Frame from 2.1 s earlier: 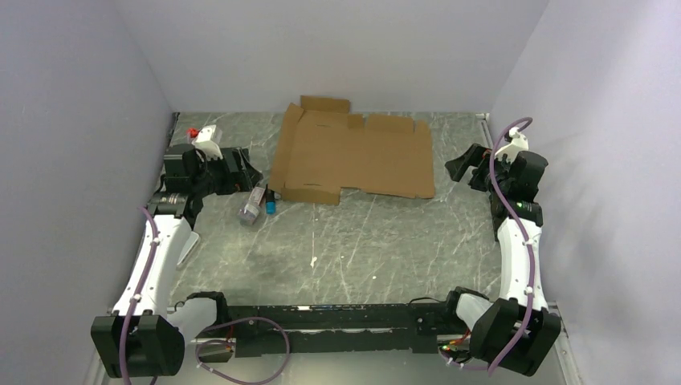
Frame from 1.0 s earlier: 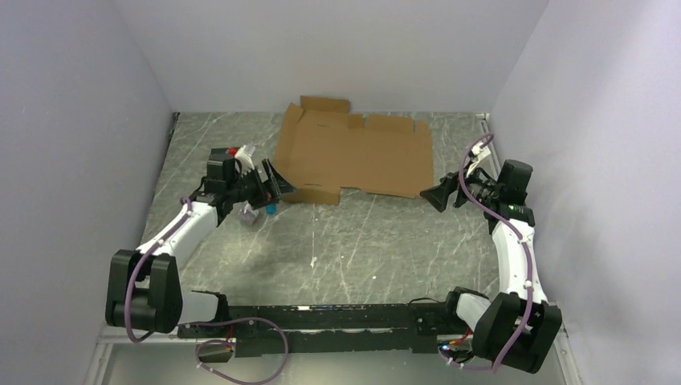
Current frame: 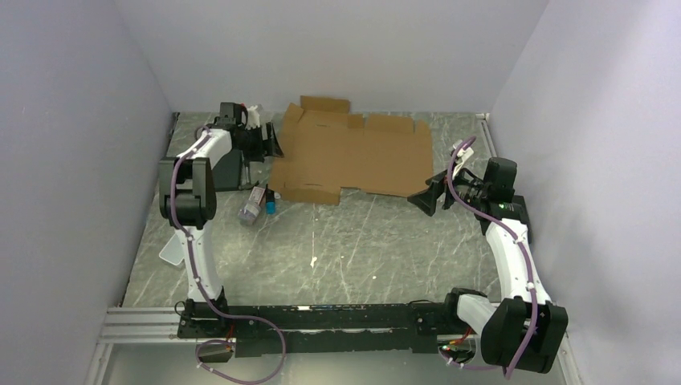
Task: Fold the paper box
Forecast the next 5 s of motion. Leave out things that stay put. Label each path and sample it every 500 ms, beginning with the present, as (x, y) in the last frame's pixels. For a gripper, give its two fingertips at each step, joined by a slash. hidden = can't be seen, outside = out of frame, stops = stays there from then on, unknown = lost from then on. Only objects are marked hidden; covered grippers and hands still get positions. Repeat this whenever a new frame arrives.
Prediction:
brown cardboard box: (350, 153) (350, 153) (352, 153) (354, 153) (357, 159) (359, 171) (360, 173) (361, 175) (363, 178) (365, 181) (367, 185)
robot's left gripper: (265, 160)/(283, 156) (277, 159)/(287, 154) (286, 155)/(286, 155) (284, 154)/(284, 154) (283, 172)/(283, 172) (285, 181)/(285, 181) (285, 182)/(285, 182) (285, 183)/(285, 183) (283, 184)/(284, 185) (269, 177)/(289, 183) (261, 169)/(287, 177)
robot's right gripper: (409, 197)/(426, 181) (409, 196)/(426, 181) (409, 196)/(426, 181) (410, 196)/(428, 181) (427, 185)/(450, 176) (435, 172)/(455, 168) (432, 170)/(447, 167) (425, 168)/(431, 165) (427, 168)/(427, 168) (437, 166)/(437, 166) (438, 175)/(438, 175)

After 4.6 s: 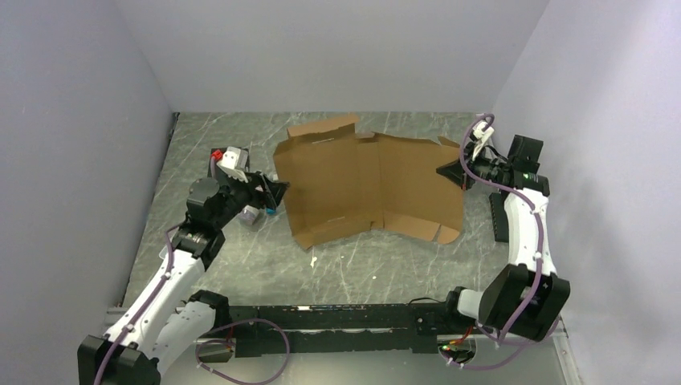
robot's left gripper: (266, 176)/(288, 182) (262, 166)/(287, 175) (268, 154)/(293, 167) (276, 132)/(298, 152) (311, 132)/(323, 165) (317, 133)/(322, 152) (316, 136)/(316, 136) (314, 139)/(314, 139) (315, 136)/(315, 136) (308, 125)/(308, 125) (304, 124)/(304, 124)
robot's right gripper: (438, 169)/(438, 169) (438, 175)/(438, 175) (438, 175)/(438, 175) (437, 176)/(438, 176) (437, 176)/(437, 176) (436, 177)/(436, 177) (435, 179)/(435, 178) (432, 179)/(433, 179) (429, 180)/(429, 180) (420, 182)/(420, 182) (415, 191)/(415, 191)

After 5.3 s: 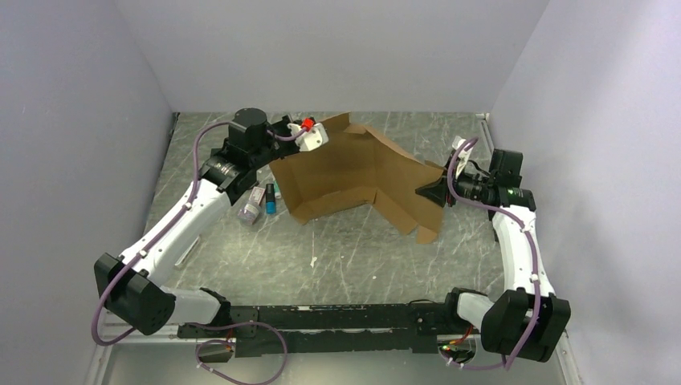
robot's left gripper: (303, 126)/(303, 126) (305, 128)/(305, 128) (305, 128)/(305, 128) (303, 127)/(303, 127) (302, 124)/(302, 124) (303, 118)/(303, 118) (307, 101)/(307, 101) (311, 106)/(311, 106) (309, 105)/(309, 107) (285, 94)/(307, 119) (294, 170)/(312, 182)
robot's right gripper: (416, 190)/(419, 183) (410, 195)/(418, 182) (412, 183)/(416, 177) (414, 183)/(414, 182) (409, 197)/(409, 197) (407, 201)/(407, 201) (407, 191)/(407, 191) (399, 200)/(399, 200) (407, 191)/(407, 190) (407, 187)/(407, 186) (408, 183)/(408, 183)

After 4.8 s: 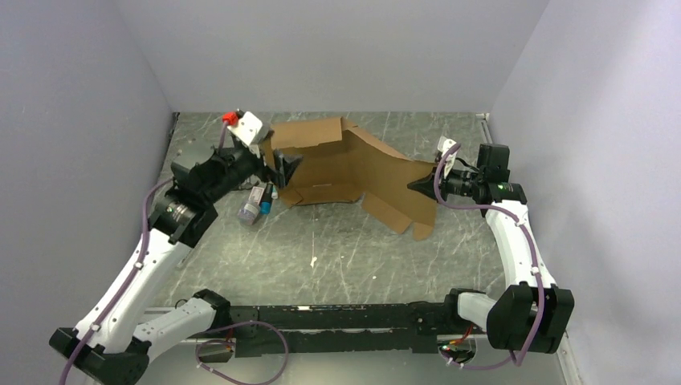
brown cardboard box: (348, 171) (348, 170) (349, 170) (350, 171) (350, 171) (350, 171) (350, 171) (352, 171) (356, 170) (362, 169) (365, 168)
robot's left gripper: (276, 133)/(304, 155) (310, 199)/(316, 201) (317, 196)/(321, 198) (314, 213)/(316, 213) (304, 198)/(315, 202) (257, 166)/(276, 167) (264, 155)/(280, 155) (278, 144)/(280, 144) (287, 143)/(288, 143) (301, 146)/(301, 146) (300, 148)/(300, 149)

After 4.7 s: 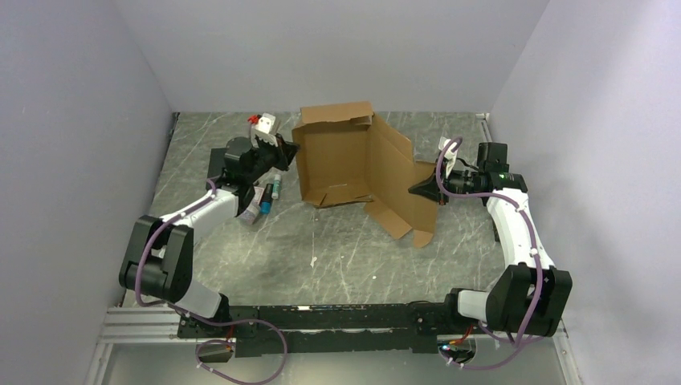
robot's left gripper: (299, 146)/(300, 146) (298, 148)/(298, 148) (302, 150)/(302, 150) (307, 153)/(314, 156) (295, 152)/(306, 155) (275, 141)/(292, 142) (281, 118)/(300, 117) (293, 131)/(312, 128) (294, 151)/(312, 147) (298, 149)/(317, 147) (305, 155)/(326, 152)

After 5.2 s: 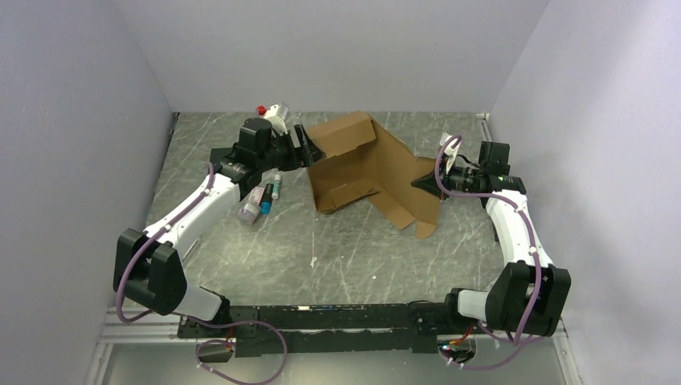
robot's left gripper: (304, 159)/(324, 154) (304, 152)/(320, 149) (302, 147)/(317, 145) (298, 137)/(312, 137) (300, 133)/(304, 134) (300, 130)/(307, 130) (302, 126)/(308, 127) (302, 123)/(310, 125) (301, 119)/(305, 120) (302, 119)/(302, 119) (306, 122)/(306, 122)
robot's right gripper: (412, 182)/(412, 182) (410, 183)/(410, 183) (405, 185)/(405, 185) (401, 186)/(401, 186) (401, 186)/(401, 186) (397, 188)/(397, 188) (397, 188)/(397, 188) (397, 188)/(397, 188) (397, 188)/(397, 188) (392, 191)/(392, 191) (397, 202)/(403, 184)

